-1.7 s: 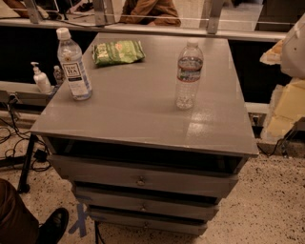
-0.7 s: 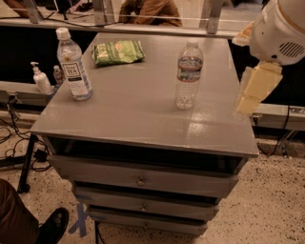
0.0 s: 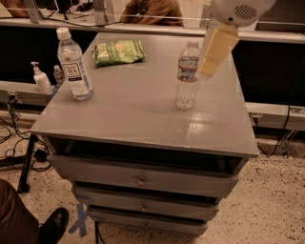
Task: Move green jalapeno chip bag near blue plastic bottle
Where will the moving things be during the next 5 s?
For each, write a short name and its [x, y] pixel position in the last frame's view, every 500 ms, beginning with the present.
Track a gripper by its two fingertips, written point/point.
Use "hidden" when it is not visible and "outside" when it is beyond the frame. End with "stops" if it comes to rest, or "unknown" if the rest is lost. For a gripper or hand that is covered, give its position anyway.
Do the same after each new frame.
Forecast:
robot gripper with yellow fingers: [203, 78]/[201, 2] [177, 66]/[180, 0] [150, 65]/[159, 8] [130, 66]/[145, 17] [127, 65]/[142, 18] [119, 60]/[133, 18] [113, 56]/[127, 17] [107, 55]/[121, 19] [102, 60]/[115, 24] [98, 65]/[111, 30] [98, 67]/[110, 35]

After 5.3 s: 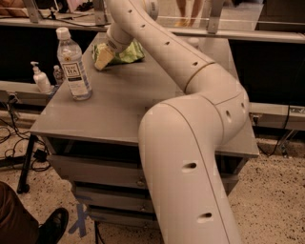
green jalapeno chip bag: [118, 52] [121, 50] [126, 49] [132, 49] [135, 53] [135, 59] [136, 64] [129, 70] [119, 75] [116, 79] [114, 81]
robot gripper with yellow fingers: [98, 69]/[111, 39] [106, 60]/[112, 45] [112, 55]/[116, 45] [118, 51]/[122, 42] [122, 54]/[125, 45] [125, 60]/[128, 51] [128, 65]/[131, 57] [119, 72]/[123, 63] [108, 78]/[113, 68] [103, 82]/[109, 72] [98, 89]/[106, 71]

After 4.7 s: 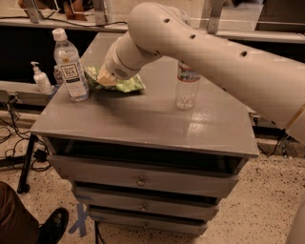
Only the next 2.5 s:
robot gripper with yellow fingers: [102, 83]/[107, 73] [97, 92]/[105, 69] [93, 106]/[107, 59] [99, 103]/[115, 53] [122, 87]/[146, 33] [142, 73]/[174, 15]

